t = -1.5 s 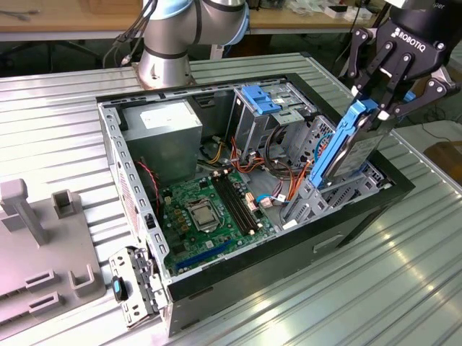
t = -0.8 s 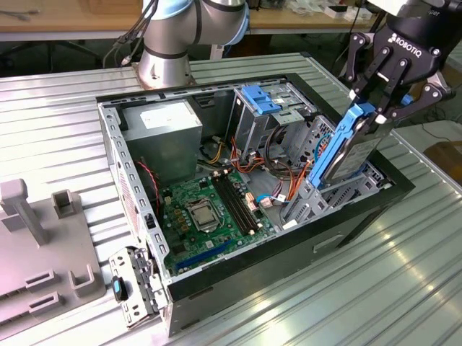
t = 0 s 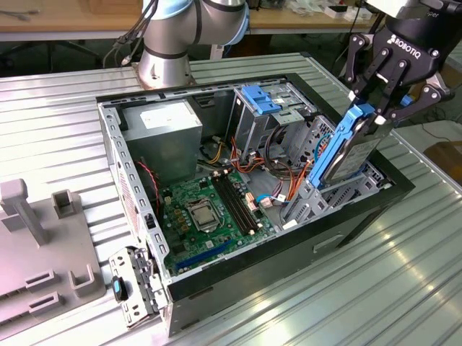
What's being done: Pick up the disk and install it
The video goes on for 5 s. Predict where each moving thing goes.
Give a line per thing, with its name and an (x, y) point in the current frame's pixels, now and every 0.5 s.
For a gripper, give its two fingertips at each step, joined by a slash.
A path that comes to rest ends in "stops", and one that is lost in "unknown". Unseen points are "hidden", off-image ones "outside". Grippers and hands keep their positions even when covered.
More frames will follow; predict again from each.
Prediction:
hard disk in blue caddy: (355, 144) (355, 145) (354, 146) (353, 147) (353, 148) (351, 150) (349, 154) (347, 157) (346, 158) (345, 159) (344, 161)
gripper: (353, 117)/(367, 130) (353, 118)/(366, 131) (352, 119)/(365, 132) (351, 121)/(365, 133) (350, 122)/(364, 134) (349, 123)/(363, 136) (345, 130)/(358, 143) (344, 132)/(356, 145) (342, 134)/(355, 146) (342, 135)/(354, 148) (341, 137)/(353, 149)

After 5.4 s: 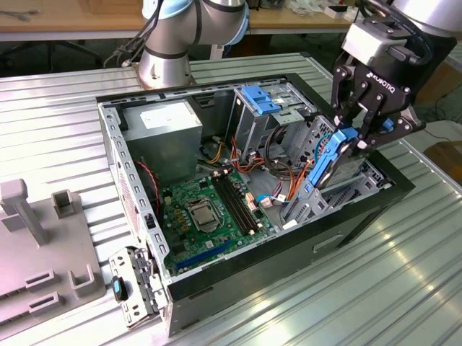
hard disk in blue caddy: (343, 162) (342, 164) (341, 165) (340, 167) (339, 169) (338, 171) (336, 173) (335, 175) (334, 177) (333, 178) (332, 180)
gripper: (339, 139)/(352, 151) (338, 141)/(350, 153) (337, 143)/(349, 155) (335, 145)/(347, 157) (334, 147)/(346, 159) (333, 149)/(344, 161) (331, 151)/(343, 163) (330, 153)/(341, 165) (329, 155)/(340, 168) (327, 158)/(338, 170) (326, 160)/(337, 172)

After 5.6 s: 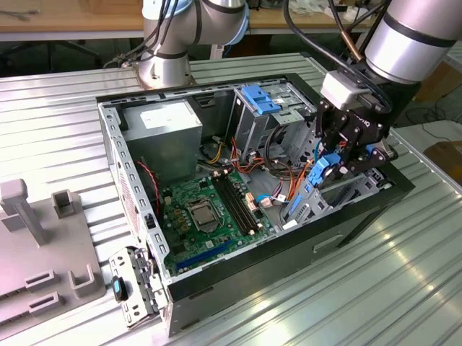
hard disk in blue caddy: (331, 182) (331, 182) (327, 188) (323, 194) stops
gripper: (324, 162)/(335, 174) (324, 162)/(335, 174) (324, 162)/(335, 174) (323, 160)/(336, 176) (323, 160)/(336, 176) (328, 165)/(334, 171) (340, 165)/(340, 166) (346, 164)/(346, 164) (346, 165)/(346, 165) (343, 167)/(344, 168) (342, 169)/(342, 170)

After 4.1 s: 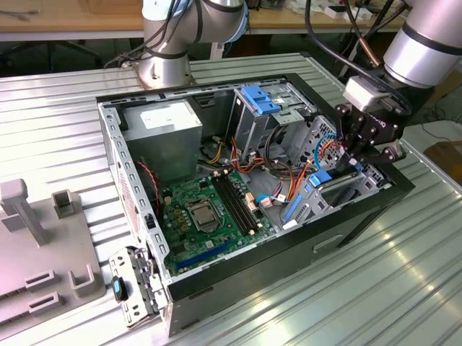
gripper: (345, 165)/(345, 165) (343, 168)/(343, 168) (342, 169)/(342, 170) (344, 167)/(344, 167) (346, 164)/(346, 165) (346, 164)/(346, 164) (346, 164)/(346, 164) (348, 163)/(348, 163) (352, 160)/(352, 160) (358, 155)/(358, 155) (359, 155)/(359, 155)

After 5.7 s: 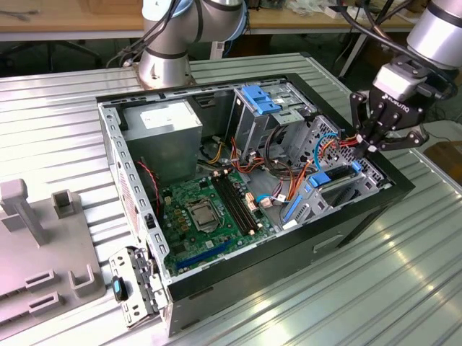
gripper: (361, 153)/(362, 153) (363, 149)/(363, 149) (361, 145)/(361, 146) (358, 141)/(358, 142) stops

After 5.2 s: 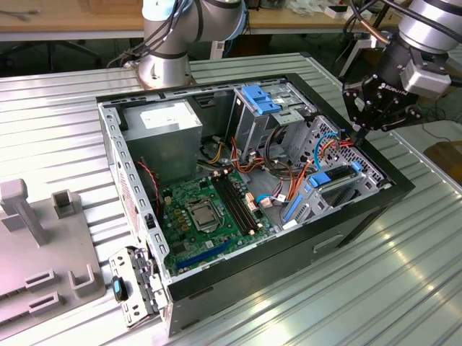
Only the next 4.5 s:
gripper: (357, 138)/(357, 138) (356, 137)/(357, 137) (357, 137)/(357, 137) (357, 133)/(357, 133) (358, 133)/(358, 133) (358, 132)/(359, 132) (361, 131)/(362, 131) (361, 130)/(361, 130) (360, 131)/(364, 131) (359, 133)/(366, 131)

